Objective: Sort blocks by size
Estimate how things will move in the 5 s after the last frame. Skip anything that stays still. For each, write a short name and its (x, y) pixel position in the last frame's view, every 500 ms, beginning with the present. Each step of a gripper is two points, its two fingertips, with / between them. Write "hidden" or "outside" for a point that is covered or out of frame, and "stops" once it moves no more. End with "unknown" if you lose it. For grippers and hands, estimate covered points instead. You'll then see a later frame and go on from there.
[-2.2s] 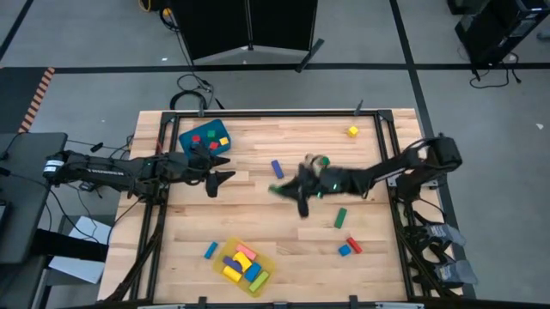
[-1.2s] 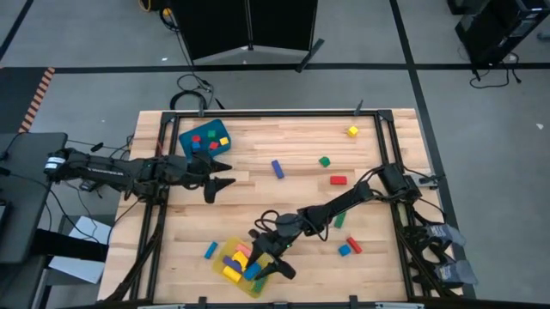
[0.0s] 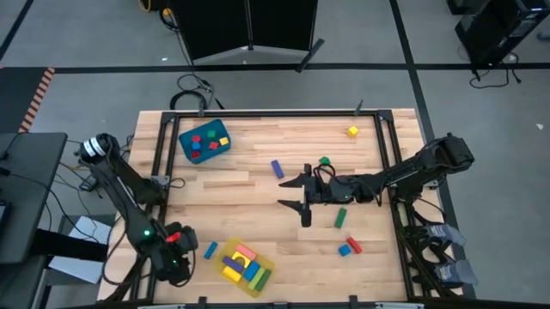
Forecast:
long blue block: (211, 250) (211, 250) (211, 250) (211, 250) (209, 245) (205, 237) (235, 264) stops
robot's left gripper: (188, 254)/(190, 264) (195, 247)/(202, 259) (200, 243)/(210, 259) (202, 243)/(212, 257) (205, 243)/(208, 248) (200, 237)/(201, 240) (231, 258)/(231, 263) (237, 245)/(237, 265) (230, 216)/(233, 232) (248, 199)/(250, 213) (231, 170)/(233, 180)
robot's right gripper: (278, 201)/(279, 185) (277, 204)/(278, 189) (277, 204)/(278, 189) (277, 204)/(278, 189) (277, 204)/(278, 190) (277, 204)/(278, 190) (277, 204)/(278, 190) (278, 205)/(278, 191) (278, 203)/(279, 190) (288, 188)/(293, 178) (285, 177)/(292, 168)

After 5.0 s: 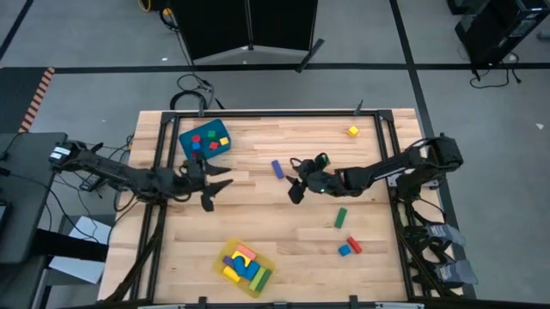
long purple block: (278, 169) hidden hidden hidden hidden (247, 195) (246, 209) (247, 228) (252, 219) (256, 193) hidden
robot's right gripper: (285, 177)/(292, 168) (269, 170)/(278, 162) (274, 166)/(283, 159) (274, 171)/(282, 164) (276, 171)/(281, 167) (258, 180)/(261, 175) (242, 209)/(242, 202) (243, 224)/(242, 217) (246, 233)/(244, 226) (268, 184)/(271, 179) (271, 180)/(274, 176)

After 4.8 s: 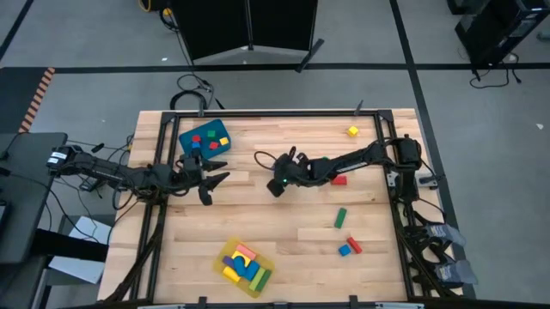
long purple block: hidden hidden (251, 221) (249, 237) (244, 256) (239, 275) (241, 282) (245, 285) stops
robot's left gripper: (228, 164)/(230, 173) (228, 163)/(230, 173) (228, 164)/(230, 173) (227, 162)/(230, 172) (227, 162)/(230, 172) (227, 162)/(230, 171) (227, 162)/(230, 172) (244, 172)/(247, 182) (291, 165)/(294, 174) (309, 155)/(314, 169) (305, 151)/(305, 165)
robot's right gripper: (276, 173)/(280, 169) (252, 202)/(254, 197) (249, 228)/(249, 222) (252, 239)/(253, 233) (246, 258)/(247, 251) (233, 285)/(234, 278) (241, 274)/(244, 263) (284, 236)/(292, 225) (321, 208)/(328, 200) (330, 194)/(336, 186) (329, 187)/(335, 182)

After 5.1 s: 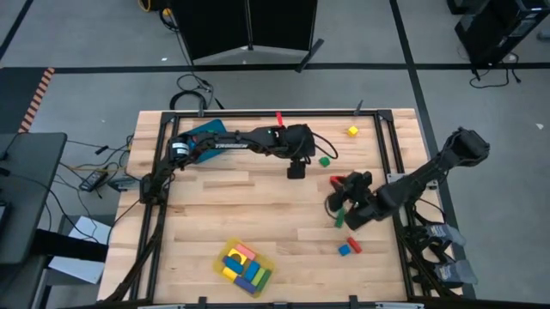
small blue cube: (345, 251) (345, 251) (345, 251) (345, 251) hidden hidden hidden hidden (237, 154) (225, 147) (214, 148)
robot's left gripper: (306, 148)/(306, 162) (300, 157)/(300, 169) (303, 154)/(302, 167) (300, 166)/(299, 178) (273, 161)/(274, 173) (255, 167)/(256, 178) (254, 171)/(255, 182) (249, 170)/(249, 182) (228, 163)/(229, 175) (223, 159)/(225, 172) (223, 159)/(224, 172)
robot's right gripper: (331, 182)/(336, 178) (322, 198)/(324, 196) (323, 213)/(325, 209) (328, 241)/(328, 235) (337, 259)/(333, 244) (349, 261)/(342, 244) (347, 261)/(342, 248) (331, 252)/(328, 244) (251, 186)/(252, 178) (215, 146)/(218, 140) (203, 136)/(212, 125)

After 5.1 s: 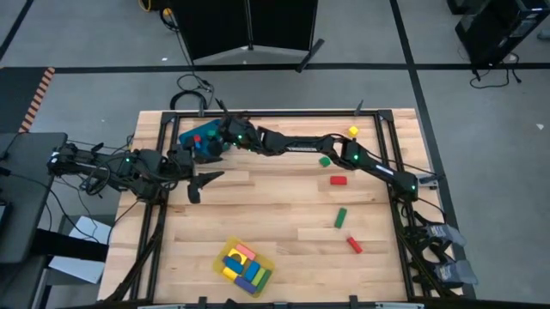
red rectangular block: (339, 180) (339, 180) (339, 180) hidden (334, 180) (307, 179) (262, 178) (262, 178) (263, 178) (257, 205) (246, 248)
robot's left gripper: (223, 159)/(224, 172) (223, 160)/(225, 172) (242, 156)/(247, 165) (247, 157)/(252, 165) (248, 156)/(253, 164) (248, 156)/(252, 164) (251, 161)/(254, 170) (260, 168)/(259, 182) (261, 172)/(260, 183) (267, 180)/(266, 187) (243, 244)/(239, 252)
robot's right gripper: (204, 133)/(214, 122) (230, 138)/(238, 130) (299, 152)/(307, 145) (344, 172)/(350, 169) (353, 182)/(353, 182) (324, 180)/(324, 180) (317, 172)/(318, 172) (315, 173)/(315, 173) (313, 172)/(313, 172) (309, 171)/(309, 171) (301, 169)/(301, 168)

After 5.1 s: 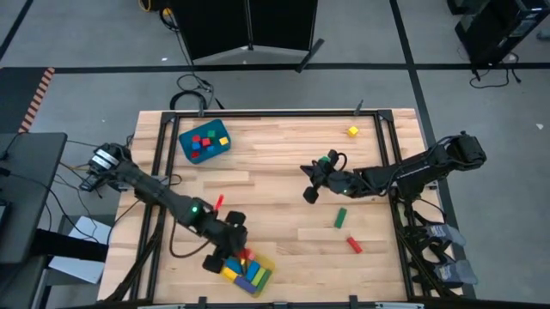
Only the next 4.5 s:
small green cube: (324, 161) (324, 161) (324, 161) hidden (284, 167) (284, 167) (284, 167) hidden hidden hidden
robot's left gripper: (241, 247)/(237, 255) (247, 241)/(237, 265) (266, 184)/(270, 205) (249, 165)/(255, 182) (243, 163)/(249, 178) (263, 156)/(268, 169) (277, 157)/(287, 166) (275, 162)/(290, 172) (276, 162)/(288, 170) (279, 162)/(287, 167)
robot's right gripper: (301, 167)/(301, 167) (300, 172)/(300, 172) (323, 159)/(324, 158) (337, 161)/(337, 161) (302, 165)/(302, 165) (295, 166)/(295, 166) (303, 163)/(303, 162) stops

